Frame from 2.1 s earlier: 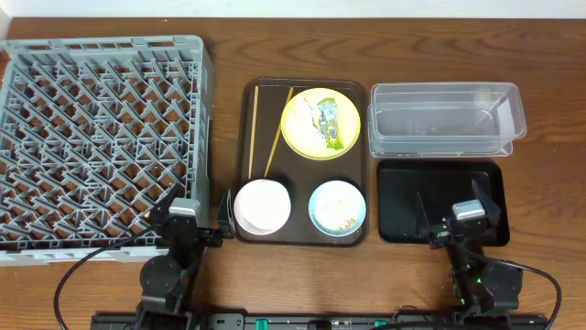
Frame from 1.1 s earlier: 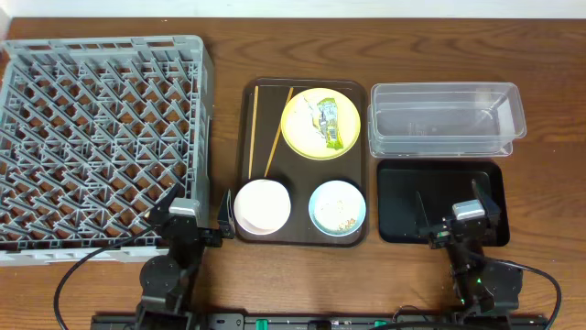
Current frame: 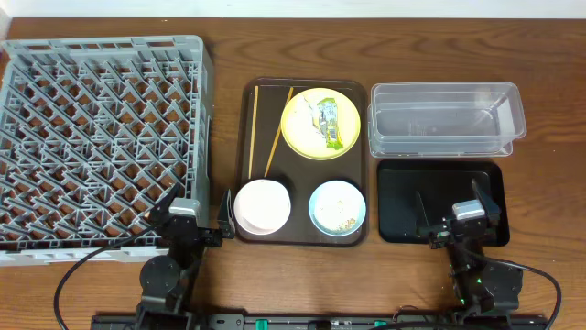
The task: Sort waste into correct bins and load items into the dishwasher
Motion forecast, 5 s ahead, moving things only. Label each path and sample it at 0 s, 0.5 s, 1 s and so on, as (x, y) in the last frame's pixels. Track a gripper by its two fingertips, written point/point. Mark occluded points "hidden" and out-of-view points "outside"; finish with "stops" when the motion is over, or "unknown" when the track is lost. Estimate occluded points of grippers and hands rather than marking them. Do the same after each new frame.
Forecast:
white cup: (263, 205) (263, 205) (263, 205) (263, 205) (263, 205) (263, 205) (264, 205) (265, 205) (275, 184) (292, 160) (300, 165)
left gripper: (178, 184)/(229, 190) (187, 181)/(237, 191) (191, 175)/(238, 183) (212, 174)/(240, 168) (240, 175)/(249, 169) (228, 182)/(237, 175) (206, 182)/(216, 179) (199, 186)/(210, 184) (208, 182)/(220, 179) (242, 165)/(257, 171) (274, 149)/(292, 172)
right gripper: (418, 192)/(473, 180) (405, 196)/(458, 178) (403, 198)/(450, 174) (397, 185)/(426, 166) (336, 156)/(357, 146) (300, 152)/(314, 145) (288, 182)/(301, 178) (282, 190)/(292, 188) (291, 173)/(298, 169) (308, 147)/(312, 143) (314, 143)/(317, 139)

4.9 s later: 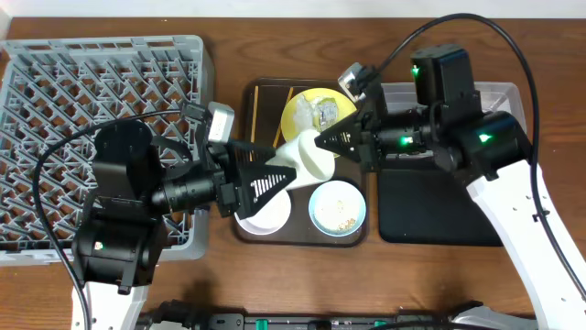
white cup: (301, 161) (295, 177) (291, 159) (288, 161) (261, 168) (217, 178) (185, 193) (171, 218) (167, 227) (168, 226) hidden
left gripper: (277, 151)/(296, 174) (264, 144)/(280, 165) (262, 154)/(279, 183) (259, 160)/(279, 188) (235, 167)/(258, 191) (198, 175)/(225, 193) (171, 187)/(201, 201) (160, 205)/(189, 218) (158, 208)/(189, 220) (163, 175)/(184, 199) (184, 173)/(197, 187)
right gripper: (315, 141)/(318, 137) (313, 149)/(317, 144) (301, 134)/(304, 128) (295, 134)/(298, 128) (308, 135)/(311, 130) (333, 138)/(336, 133) (346, 141)/(349, 136) (342, 145)/(345, 140) (341, 147)/(343, 143) (338, 146)/(341, 141) (312, 134)/(324, 128)

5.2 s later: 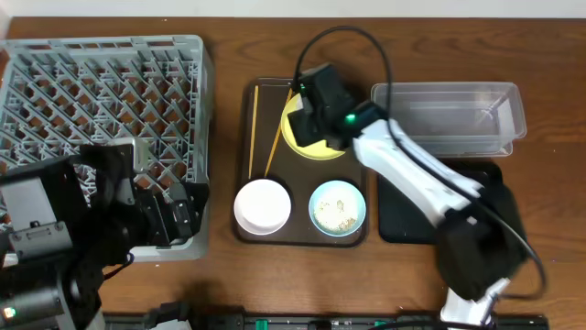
crumpled white napkin: hidden hidden (350, 71) (397, 110) (405, 130) (407, 128) (407, 128) (407, 128) hidden (407, 128) (407, 128)
green snack wrapper: hidden hidden (331, 124) (331, 124) hidden hidden hidden (331, 121) hidden (423, 119) (426, 118)
right gripper: (296, 126)/(314, 119) (319, 105)/(333, 99) (347, 86)/(356, 82) (370, 104)/(386, 103) (330, 128)/(350, 120) (315, 135)/(329, 126) (322, 131)/(331, 126) (330, 122)/(338, 119) (366, 115)/(374, 113) (413, 116)/(425, 116) (412, 114)/(432, 114)

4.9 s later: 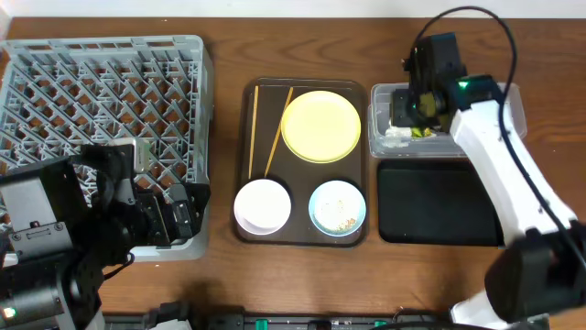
green snack wrapper: (424, 117) (432, 122) (437, 125) stops
light blue bowl: (337, 208) (337, 208) (337, 208) (337, 208) (337, 208) (340, 203) (353, 199) (380, 194) (407, 189) (423, 186) (419, 185)
rice and food scraps: (337, 211) (337, 211) (337, 211) (337, 211) (337, 211) (340, 206) (354, 204) (384, 207) (414, 209) (433, 211) (434, 213)
right gripper: (409, 113)/(428, 113) (422, 117)/(445, 118) (401, 131)/(422, 133) (328, 162)/(343, 161) (305, 205)/(320, 201) (309, 206)/(319, 202) (326, 203)/(333, 200) (364, 195)/(370, 194) (402, 186)/(407, 189) (423, 181)/(427, 185) (419, 180)/(423, 184)

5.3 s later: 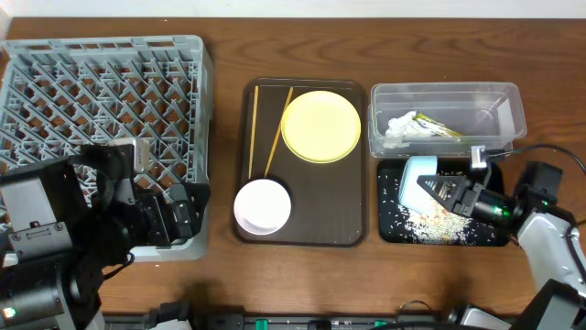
light blue bowl: (418, 184) (415, 182) (409, 176) (406, 174) (351, 183) (334, 193) (330, 195) stops
right gripper: (417, 180)/(420, 183) (414, 178)/(418, 182) (408, 174)/(412, 177) (405, 170)/(409, 173) (339, 188)/(345, 186) (317, 206)/(324, 202) (312, 196)/(322, 192) (307, 194)/(324, 189) (331, 179)/(345, 198) (414, 153)/(451, 156) (411, 181)/(457, 174)

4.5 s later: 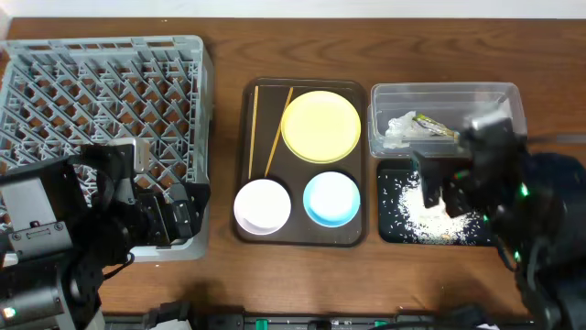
wooden chopstick: (253, 132) (253, 132) (253, 132) (253, 132) (253, 132) (253, 132) (253, 132) (253, 132) (253, 132) (256, 135) (212, 117)
left gripper: (197, 186)/(209, 187) (197, 186)/(209, 187) (197, 186)/(209, 187) (197, 186)/(209, 187) (197, 186)/(209, 187) (202, 172)/(215, 173) (234, 144)/(253, 145) (243, 128)/(266, 130) (247, 135)/(262, 137) (252, 138)/(259, 139) (209, 118)/(217, 119)
right gripper: (414, 153)/(451, 156) (411, 181)/(457, 174) (408, 197)/(460, 185) (404, 195)/(460, 184) stops

